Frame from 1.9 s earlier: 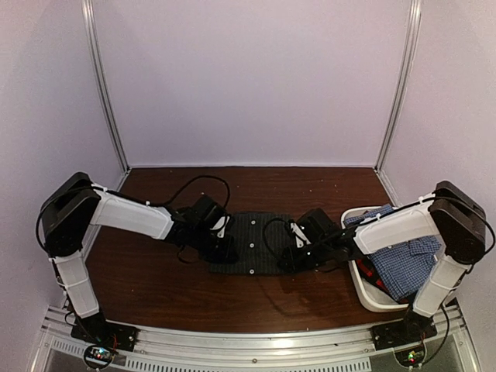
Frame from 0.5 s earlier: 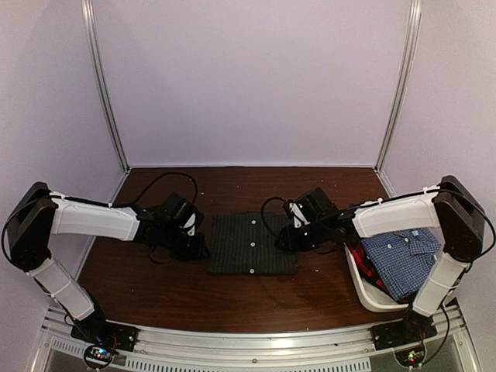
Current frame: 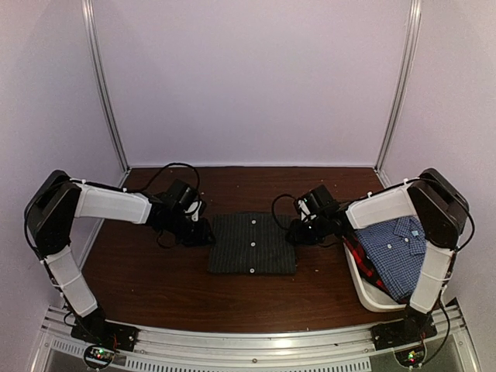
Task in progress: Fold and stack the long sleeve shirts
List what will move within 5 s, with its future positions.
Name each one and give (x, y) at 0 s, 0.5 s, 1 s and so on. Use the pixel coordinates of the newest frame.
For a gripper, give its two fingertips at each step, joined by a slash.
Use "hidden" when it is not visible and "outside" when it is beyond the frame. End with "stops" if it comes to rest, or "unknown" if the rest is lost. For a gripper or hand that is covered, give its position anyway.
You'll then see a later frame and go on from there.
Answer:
dark pinstriped shirt: (253, 243) (253, 243) (254, 243) (254, 244) (218, 234) (195, 221) (187, 211) (183, 208) (188, 209) (208, 218) (232, 235)
robot's left gripper: (206, 243)/(215, 242) (209, 247)/(218, 245) (217, 246)/(223, 244) (221, 242)/(221, 242) (177, 226)/(177, 226) (172, 196)/(173, 196) (182, 181)/(182, 181) (189, 185)/(189, 185) (192, 185)/(193, 185) (211, 196)/(211, 196) (267, 233)/(281, 231)
robot's right gripper: (286, 238)/(294, 239) (287, 239)/(295, 239) (289, 237)/(297, 238) (289, 235)/(298, 236) (262, 227)/(271, 227) (229, 230)/(235, 230) (201, 234)/(205, 236) (189, 238)/(195, 240) (203, 234)/(213, 237) (233, 207)/(242, 211) (281, 193)/(293, 198)

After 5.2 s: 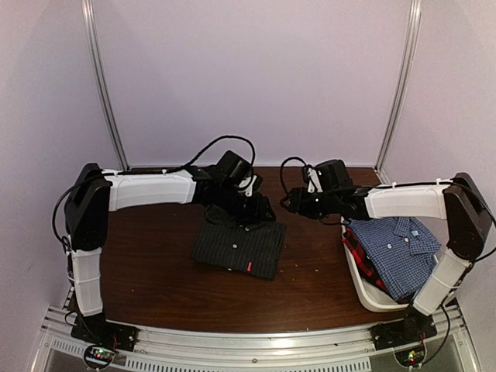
robot's left gripper: (260, 222)/(274, 219) (194, 217)/(210, 213) (201, 233)/(214, 231) (211, 226)/(211, 225) (201, 229)/(213, 228) (206, 227)/(211, 227) (220, 231)/(221, 231) (219, 228)/(222, 228) (213, 222)/(217, 221) (201, 233)/(209, 232) (203, 239)/(213, 237)
robot's right gripper: (280, 203)/(293, 208) (271, 233)/(288, 235) (270, 240)/(285, 241) (265, 231)/(266, 231) (278, 229)/(282, 229) (283, 224)/(294, 223) (261, 250)/(269, 248) (266, 259)/(275, 257) (267, 227)/(278, 226) (279, 236)/(288, 236) (282, 236)/(291, 235)

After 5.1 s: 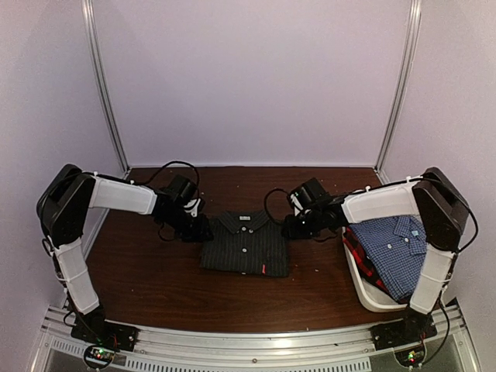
dark pinstriped shirt: (245, 243) (246, 243) (239, 240) (208, 214) (181, 194) (162, 188) (160, 186) (160, 186) (160, 186) hidden hidden
robot's left gripper: (203, 240)/(213, 238) (212, 242)/(216, 242) (208, 230)/(209, 230) (179, 205)/(179, 205) (156, 186)/(157, 186) (138, 183)/(138, 183) (133, 178)/(137, 178) (123, 176)/(143, 175) (160, 176)/(184, 175) (204, 199)/(230, 202) (211, 189)/(239, 191)
robot's right gripper: (283, 233)/(292, 233) (291, 193)/(305, 195) (315, 162)/(337, 167) (331, 153)/(359, 161) (337, 158)/(365, 165) (334, 160)/(363, 166) (330, 163)/(360, 169) (337, 162)/(367, 170) (341, 167)/(371, 175) (336, 174)/(366, 181) (334, 184)/(364, 189)

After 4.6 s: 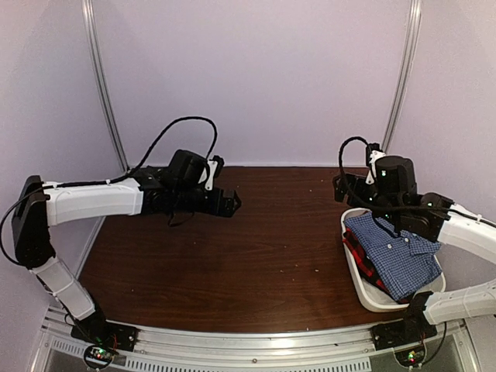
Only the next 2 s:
robot's left gripper: (213, 199)/(240, 203) (209, 188)/(236, 190) (207, 185)/(235, 188) (205, 181)/(233, 184) (205, 181)/(233, 184)

